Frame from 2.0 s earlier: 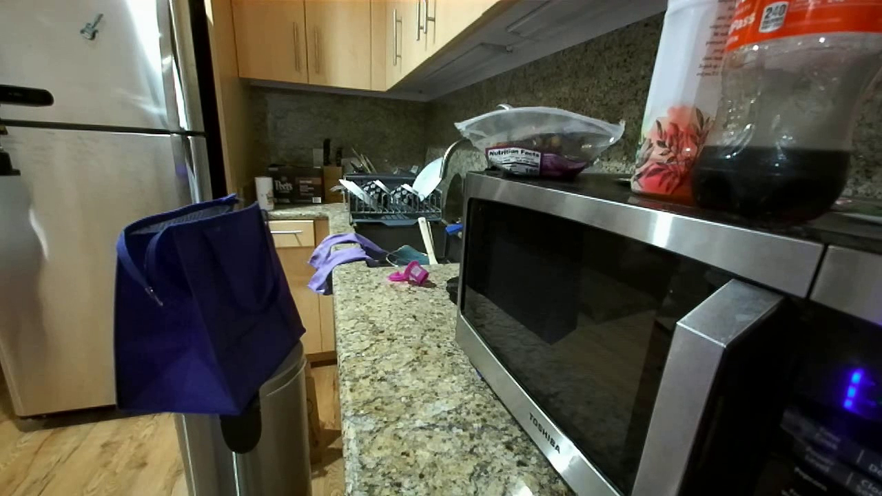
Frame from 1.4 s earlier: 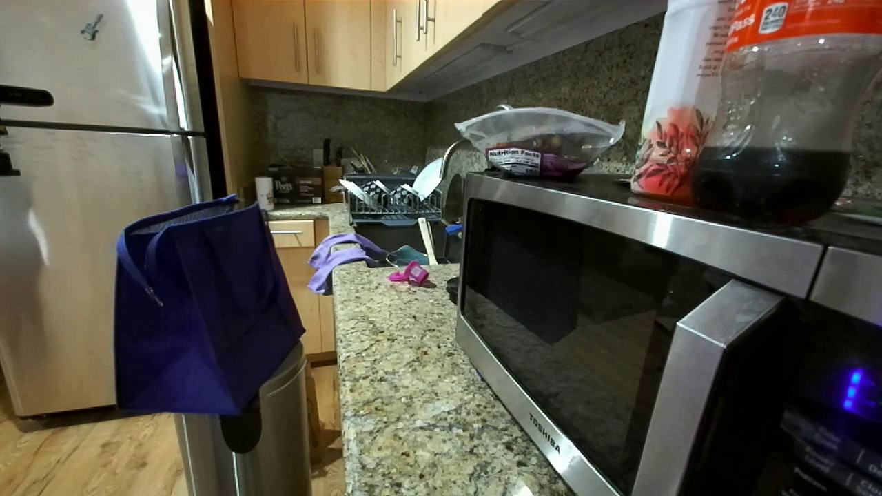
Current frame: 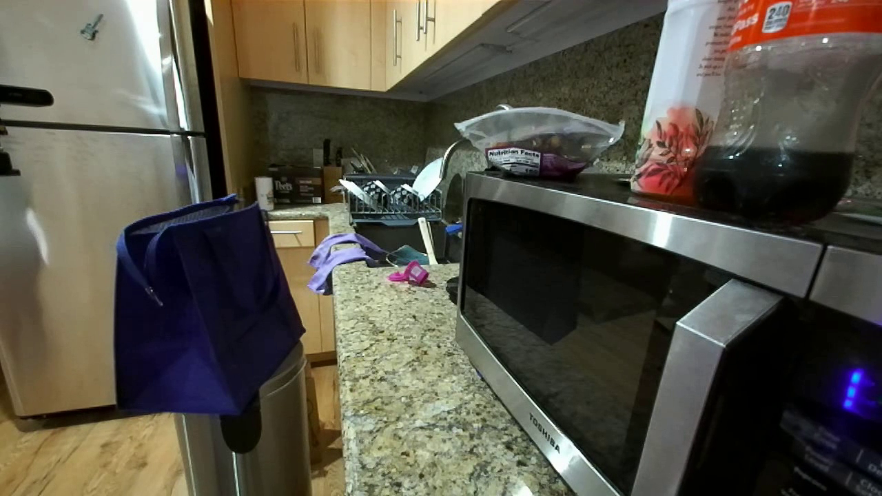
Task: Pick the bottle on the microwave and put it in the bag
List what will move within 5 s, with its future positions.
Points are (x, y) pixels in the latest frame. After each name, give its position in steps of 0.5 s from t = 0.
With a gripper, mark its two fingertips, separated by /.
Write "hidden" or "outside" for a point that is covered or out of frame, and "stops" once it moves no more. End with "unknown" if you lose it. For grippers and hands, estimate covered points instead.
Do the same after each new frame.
cola bottle with red label: (786, 107) (786, 107) (786, 107) (786, 107) (786, 105) (780, 92) (768, 40) (612, 42) (404, 80) (278, 80) (224, 85)

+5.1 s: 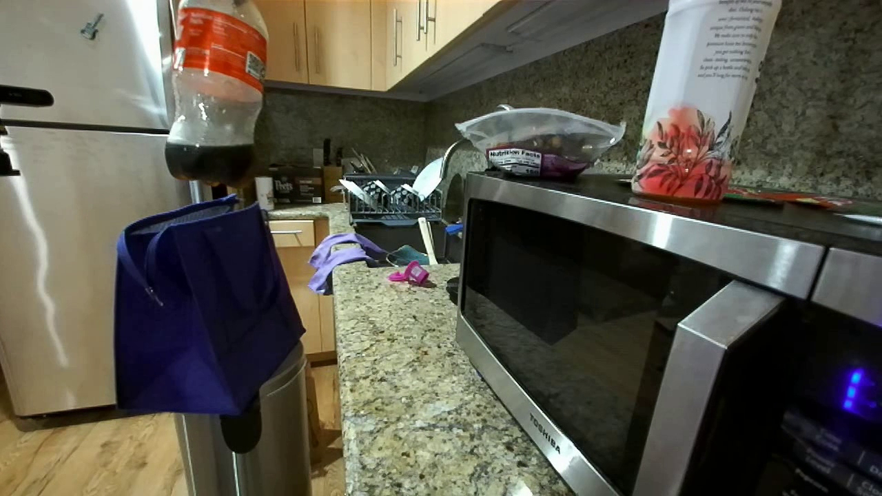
cola bottle with red label: (218, 85) (221, 94) (224, 103) (226, 113) (213, 152) (211, 195) (217, 235) hidden hidden hidden hidden
gripper: outside (250, 3)/(240, 17) (234, 48)/(220, 54) (233, 67)/(219, 71) (225, 110)/(210, 109) (227, 161)/(212, 157) (236, 195)/(221, 192) (234, 215)/(220, 213) (226, 217)/(212, 215) (255, 221)/(228, 218) (241, 218)/(204, 213)

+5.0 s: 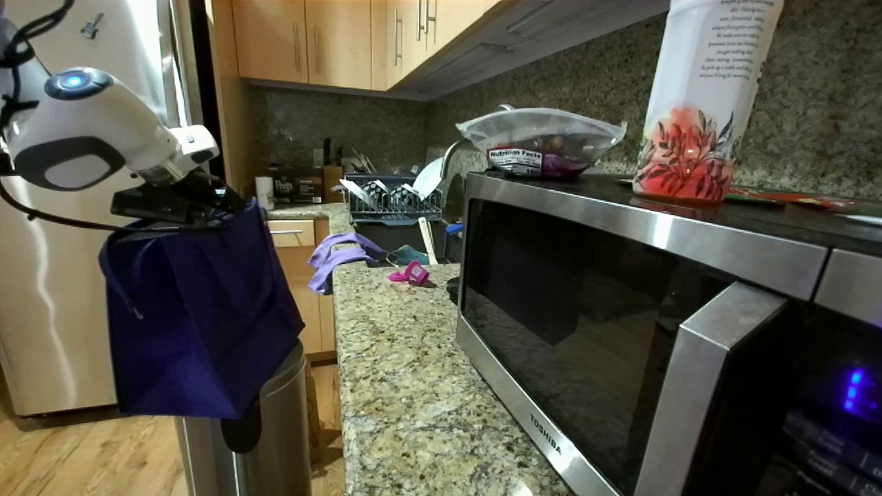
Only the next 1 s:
gripper: (241, 218)/(204, 213) (224, 190)/(185, 186) (218, 191)/(181, 187)

